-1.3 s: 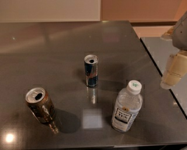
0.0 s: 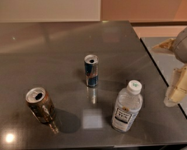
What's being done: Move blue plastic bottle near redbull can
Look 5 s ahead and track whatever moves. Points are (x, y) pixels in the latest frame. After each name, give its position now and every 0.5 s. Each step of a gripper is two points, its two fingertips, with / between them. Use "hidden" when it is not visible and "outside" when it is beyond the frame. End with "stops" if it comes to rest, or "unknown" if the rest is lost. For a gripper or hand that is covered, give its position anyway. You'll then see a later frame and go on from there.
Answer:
clear plastic tea bottle: (127, 108) (127, 108) (127, 108) (127, 108) (126, 106) (125, 100) (120, 84) (113, 73) (111, 69) stops
robot gripper: (151, 49)/(167, 105) (139, 58)/(160, 119) (127, 67)/(152, 132) (119, 75)/(140, 131) (115, 82)/(129, 122) (113, 83)/(121, 108) (109, 68)/(114, 89) (104, 58)/(107, 76) (103, 54)/(104, 69) (104, 54)/(105, 69) (106, 51)/(107, 73)

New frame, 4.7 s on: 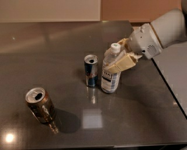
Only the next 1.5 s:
robot gripper: (105, 54)/(105, 69) (106, 50)/(108, 75) (108, 45)/(111, 80) (109, 42)/(113, 84)

